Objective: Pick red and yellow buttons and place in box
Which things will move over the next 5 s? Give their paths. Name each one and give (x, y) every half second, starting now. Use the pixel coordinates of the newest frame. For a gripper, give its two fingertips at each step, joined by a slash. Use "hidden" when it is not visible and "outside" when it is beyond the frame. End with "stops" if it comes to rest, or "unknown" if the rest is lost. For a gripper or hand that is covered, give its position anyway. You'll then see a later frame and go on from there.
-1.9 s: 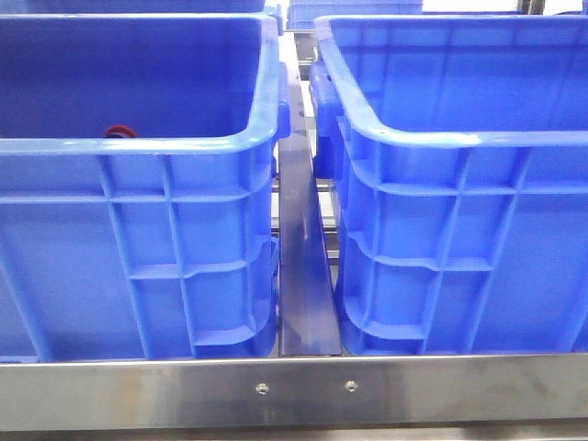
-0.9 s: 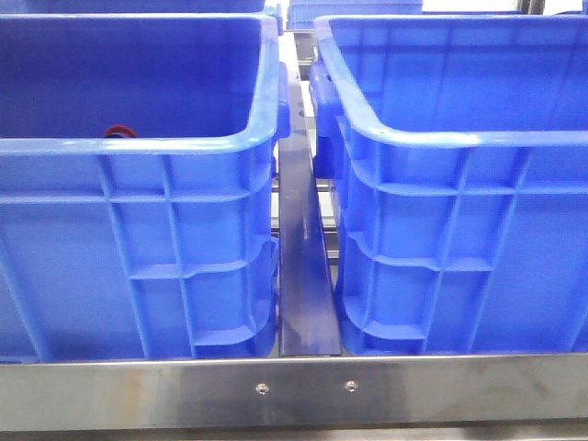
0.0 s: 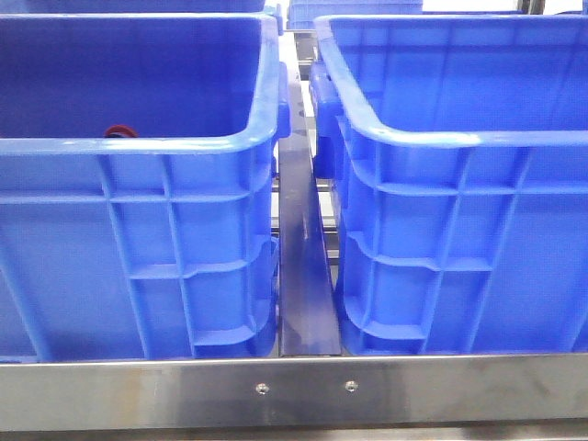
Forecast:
red mushroom push button: (117, 149) (117, 149) (117, 149) (117, 149) hidden (119, 145) (127, 73) (131, 7) hidden hidden hidden
left gripper: outside outside (5, 74)/(79, 75) (59, 121)/(128, 125) (84, 159)/(142, 157) (99, 152)/(130, 150) (99, 95)/(132, 83) (105, 33)/(141, 16) outside outside outside

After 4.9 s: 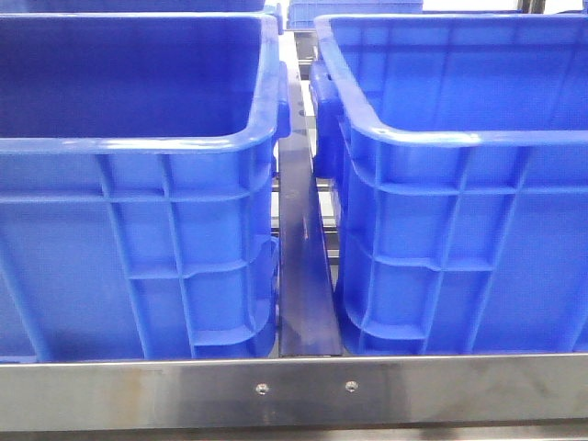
red mushroom push button: hidden hidden hidden hidden hidden hidden hidden (424, 1) (475, 43) (501, 100) (489, 137)
right gripper: outside outside outside outside outside outside outside outside (486, 44)/(526, 40) (478, 73)/(517, 70) (464, 113)/(505, 110)

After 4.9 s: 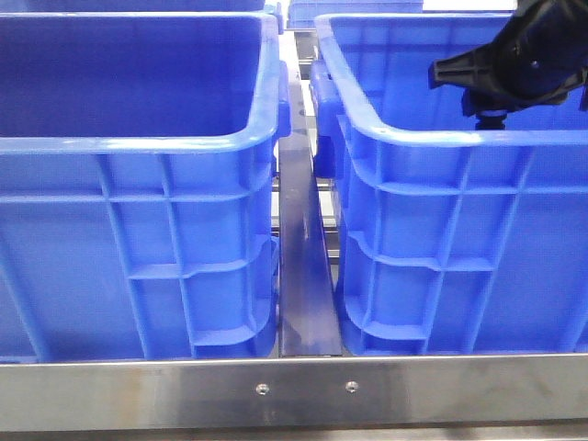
red mushroom push button: (490, 137) (485, 139) (480, 140) stops
right gripper: (468, 112)/(505, 109) (449, 117)/(505, 115) (431, 123)/(504, 120) (431, 89)/(513, 88) (447, 35)/(526, 36) outside outside outside outside outside outside

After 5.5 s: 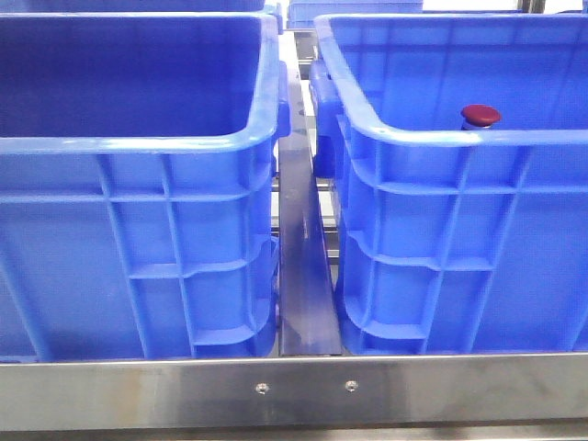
yellow mushroom push button: hidden hidden hidden hidden hidden hidden hidden hidden (263, 1) (384, 1) (515, 8)

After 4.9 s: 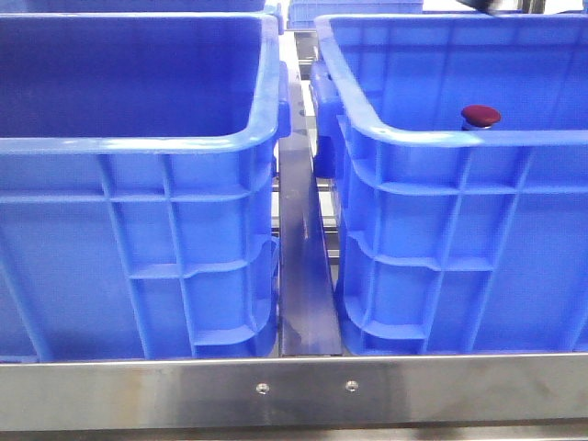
yellow mushroom push button: (481, 1) (586, 60) (582, 123) (572, 135) (568, 138) stops
right gripper: outside outside (570, 88)/(586, 90) (550, 107)/(582, 108) (543, 105)/(583, 105) outside outside outside outside outside outside

